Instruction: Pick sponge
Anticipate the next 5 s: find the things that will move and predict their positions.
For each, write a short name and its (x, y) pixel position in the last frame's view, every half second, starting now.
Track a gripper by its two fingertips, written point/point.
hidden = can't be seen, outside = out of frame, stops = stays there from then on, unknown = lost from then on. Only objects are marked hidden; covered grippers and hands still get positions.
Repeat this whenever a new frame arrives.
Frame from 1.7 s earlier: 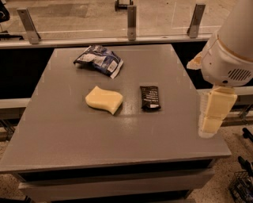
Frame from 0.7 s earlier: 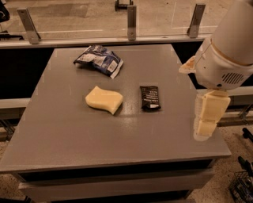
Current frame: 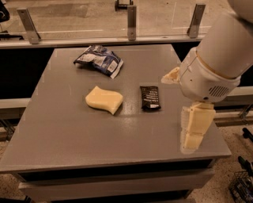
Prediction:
robot gripper: (187, 151)/(163, 81) (172, 160)/(143, 86) (155, 159)/(125, 90) (143, 155)/(112, 92) (148, 153)/(116, 90) (143, 141)/(109, 86) (134, 132)/(99, 83) (125, 125)/(88, 83) (121, 124)/(84, 82) (124, 123)/(89, 80) (128, 122)/(96, 78)

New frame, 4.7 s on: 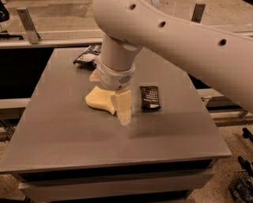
yellow sponge: (104, 100) (104, 100) (104, 100) (104, 100) (104, 100) (104, 100) (104, 100) (111, 103) (116, 107) (114, 101) (114, 94)
robot gripper: (125, 123)/(91, 79) (130, 121)/(99, 78) (135, 120)/(106, 77) (135, 119)/(109, 77) (126, 122)/(100, 80) (117, 124)/(91, 82) (108, 124)/(85, 91) (102, 115)/(92, 100) (103, 114)/(98, 106) (101, 108)/(97, 100) (100, 102)/(96, 94)

